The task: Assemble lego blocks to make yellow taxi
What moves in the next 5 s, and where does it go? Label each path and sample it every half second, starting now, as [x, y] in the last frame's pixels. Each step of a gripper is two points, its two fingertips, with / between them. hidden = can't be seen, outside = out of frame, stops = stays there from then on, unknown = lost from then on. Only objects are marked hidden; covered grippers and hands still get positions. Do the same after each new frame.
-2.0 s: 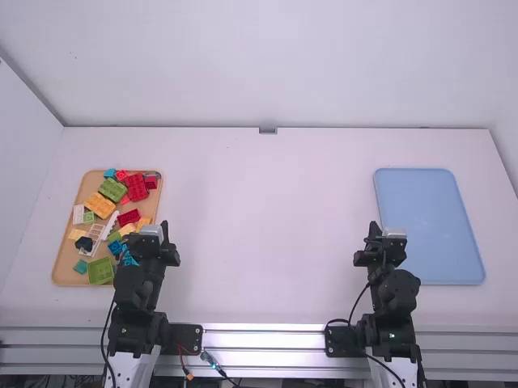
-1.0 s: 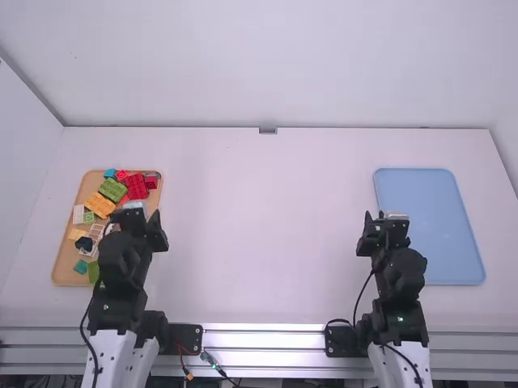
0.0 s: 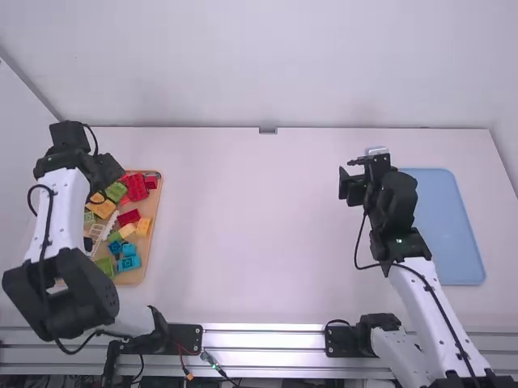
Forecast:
robot's left gripper: [87, 192]/[113, 173] [68, 203]/[94, 179] [79, 212]/[104, 190] [87, 214]/[109, 193] [93, 219]/[114, 200] [90, 215]/[110, 196] [93, 218]/[111, 201] [91, 221]/[111, 203] [91, 218]/[108, 203] stops
robot's right gripper: [340, 168]/[373, 162] [326, 159]/[362, 150] [326, 159]/[362, 150] [326, 161]/[362, 152] stops

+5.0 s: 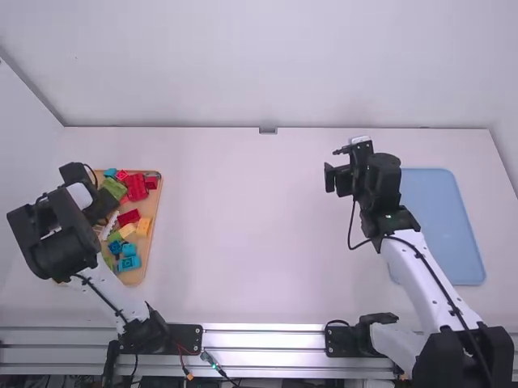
orange-yellow wheeled car base: [100, 208] hidden [191, 175] [256, 217] [268, 240] stops
robot's left gripper: [95, 218]/[111, 206] [91, 213]/[107, 201] [148, 179]/[169, 179] [246, 216]/[252, 234] [259, 232]/[258, 251] [256, 225]/[255, 255] [237, 202]/[243, 233] [110, 198]/[144, 186] [77, 239]/[95, 210] [61, 250]/[73, 224] [59, 245]/[72, 225]

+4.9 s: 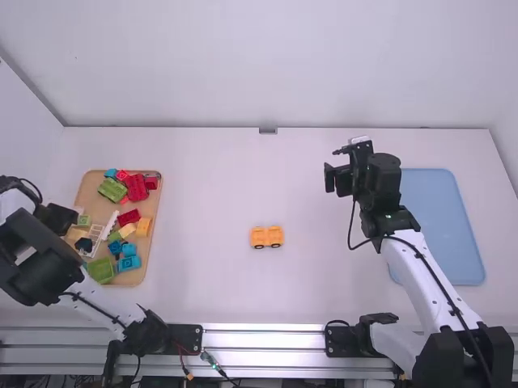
light yellow brick: [78, 234] [78, 234] [78, 234] hidden hidden hidden hidden [181, 188] [215, 224] [225, 236] [226, 240]
robot's left gripper: [61, 245]/[74, 225] [65, 248]/[75, 231] [67, 245]/[77, 227] [72, 247]/[82, 230] [75, 242]/[80, 234] [78, 239]/[82, 232] [88, 205]/[94, 198] [177, 187]/[185, 188] [222, 226]/[222, 235] [225, 235]/[225, 243] [230, 231]/[229, 248]
robot's right gripper: [326, 164]/[362, 155] [326, 164]/[362, 155] [326, 164]/[361, 155] [326, 165]/[361, 156] [325, 166]/[361, 157] [325, 166]/[361, 157] [324, 167]/[359, 157] [323, 168]/[359, 159] [323, 172]/[358, 164] stops

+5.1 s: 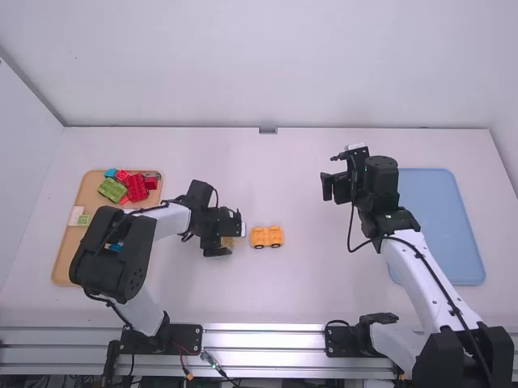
light yellow brick: [227, 240] [228, 238] [228, 238] [228, 238] [228, 238] [228, 238] [229, 237] [235, 235] [244, 232] [253, 232] [258, 233]
robot's left gripper: [231, 225]/[230, 252] [230, 223]/[231, 253] [214, 206]/[219, 235] [218, 206]/[222, 237] [228, 214]/[231, 245] [230, 223]/[232, 248] [231, 231]/[232, 243] [232, 232]/[233, 240] [243, 226]/[244, 235] [256, 227]/[257, 236] [258, 229]/[259, 238]
robot's right gripper: [322, 174]/[356, 165] [320, 175]/[354, 165] [298, 192]/[322, 165] [282, 224]/[291, 191] [275, 250]/[274, 218] [271, 251]/[271, 221] [272, 250]/[272, 220] [272, 251]/[273, 221] [266, 251]/[266, 221] [269, 246]/[269, 224] [270, 244]/[270, 225]

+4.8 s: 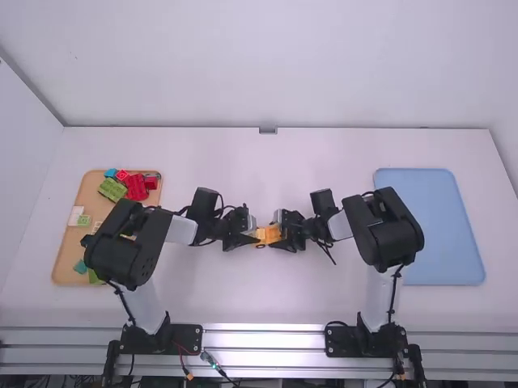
light yellow brick: [257, 234] [258, 231] [258, 227] [260, 221] [258, 226] stops
robot's left gripper: [259, 231]/[259, 240] [260, 228]/[261, 237] [258, 223]/[260, 232] [261, 216]/[262, 225] [260, 223]/[261, 231] [258, 222]/[259, 230] [255, 220]/[256, 228] [257, 221]/[257, 230] [257, 216]/[258, 234] [257, 216]/[258, 227] [256, 224]/[256, 224]

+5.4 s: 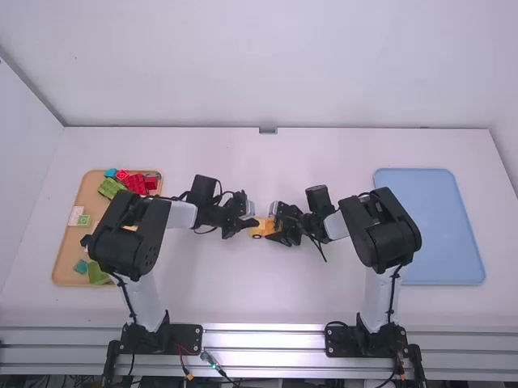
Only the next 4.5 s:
robot's left gripper: [258, 224]/[258, 224] [261, 222]/[261, 222] [245, 164]/[252, 195] [215, 164]/[228, 189] [177, 178]/[204, 180] [105, 202]/[138, 200] [111, 206]/[129, 221] [118, 222]/[131, 236] [122, 221]/[134, 233] [122, 226]/[132, 236]
robot's right gripper: [266, 236]/[269, 219] [269, 234]/[272, 217] [266, 236]/[269, 218] [266, 239]/[272, 212] [287, 233]/[294, 202] [286, 215]/[295, 183] [285, 212]/[297, 181] stops

